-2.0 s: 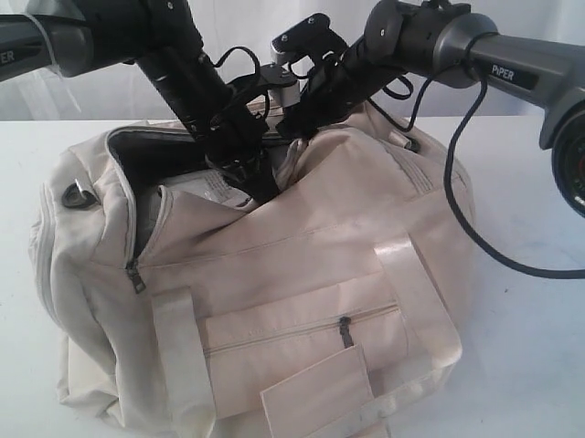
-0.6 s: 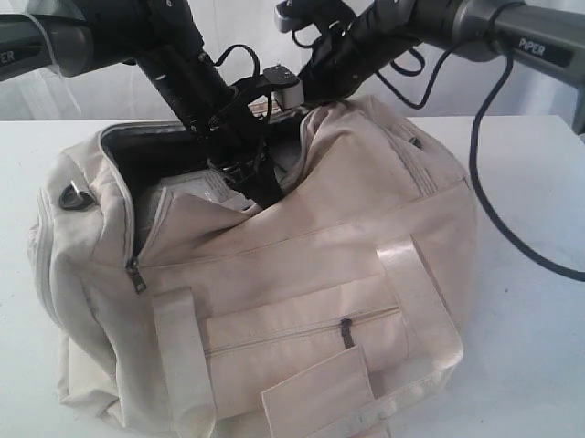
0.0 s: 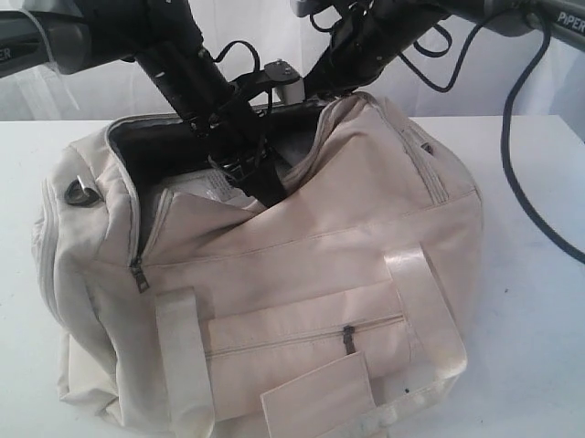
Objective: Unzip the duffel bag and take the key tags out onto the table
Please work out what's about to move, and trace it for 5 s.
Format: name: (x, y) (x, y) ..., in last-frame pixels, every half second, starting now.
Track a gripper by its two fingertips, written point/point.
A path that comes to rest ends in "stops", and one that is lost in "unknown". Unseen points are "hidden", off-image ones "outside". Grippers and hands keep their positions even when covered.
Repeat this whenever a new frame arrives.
robot's right gripper: (319, 94)/(321, 93) (315, 83)/(317, 82) (314, 84)/(323, 80) (317, 118)/(317, 118) (309, 75)/(319, 70) (301, 96)/(326, 86) (305, 81)/(331, 74) (301, 117)/(333, 109) (315, 131)/(320, 129) (318, 91)/(324, 89) (347, 96)/(352, 94)

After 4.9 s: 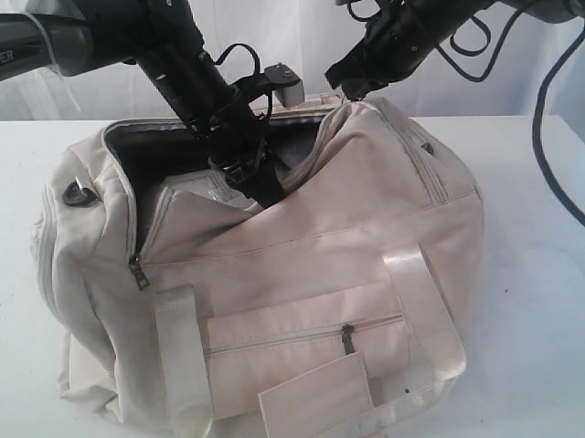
beige duffel bag: (257, 267) (258, 267) (258, 267) (259, 266) (261, 268) (263, 271) (265, 272) (264, 266) (263, 260) (262, 255) (260, 269)
robot's left gripper: (304, 185)/(307, 189) (304, 183)/(307, 186) (292, 156)/(297, 159) (279, 139)/(285, 142) (279, 139)/(284, 142) (279, 140)/(284, 143) (274, 153)/(280, 156) (282, 133)/(288, 136) (308, 128)/(314, 129) (298, 134)/(304, 135) (348, 323)/(356, 330)
robot's right gripper: (342, 96)/(348, 94) (351, 95)/(357, 93) (364, 84)/(370, 82) (374, 82)/(380, 80) (407, 132)/(413, 130) (441, 206)/(449, 203) (445, 216)/(452, 214) (447, 199)/(448, 199) (430, 200)/(481, 192) (544, 116)/outside outside

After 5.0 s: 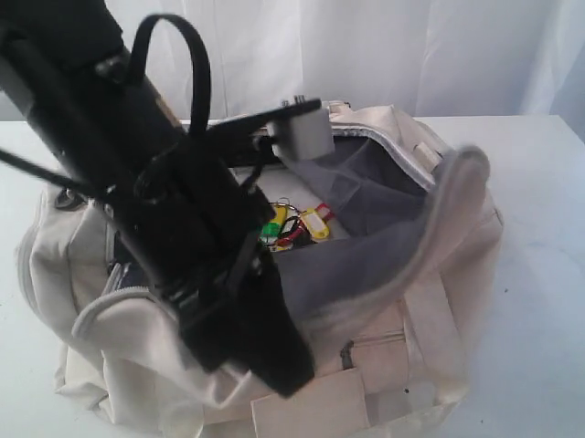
ring of colourful key tags: (262, 235) (262, 235) (262, 235) (262, 235) (262, 235) (262, 235) (262, 235) (262, 235) (262, 237) (273, 210) (288, 176)
robot's left gripper: (348, 323)/(356, 330) outside (327, 296)/(382, 371) outside (19, 163)/(23, 166) outside (50, 310)/(53, 314) (55, 303)/(58, 307) stops
robot's right gripper: outside outside outside (468, 172)/(507, 171) (356, 74)/(357, 74) (293, 142)/(293, 142) (256, 208)/(287, 191) (273, 211)/(302, 195) (286, 222)/(294, 217) (291, 225)/(295, 222) (289, 153)/(294, 151)

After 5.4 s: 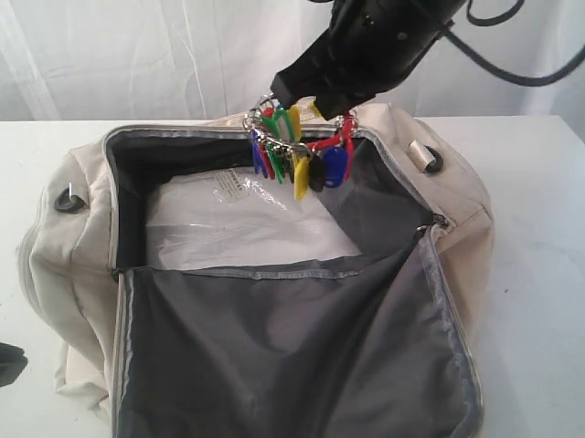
ring of colourful key tags: (300, 149) (420, 236) (537, 316) (507, 358) (495, 359) (512, 375) (527, 381) stops
robot's right gripper: (318, 111)/(323, 109) (433, 136)/(440, 132) outside (532, 338)/(538, 336) (487, 333)/(492, 331) (489, 345)/(502, 342) (480, 303)/(507, 298) (541, 265)/(568, 258) outside outside outside

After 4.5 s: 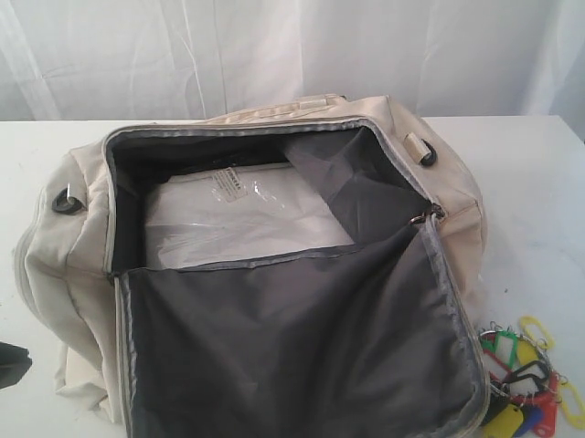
robot's left gripper: (62, 303)/(65, 308) (62, 303)/(65, 308) outside outside outside outside outside outside outside outside outside

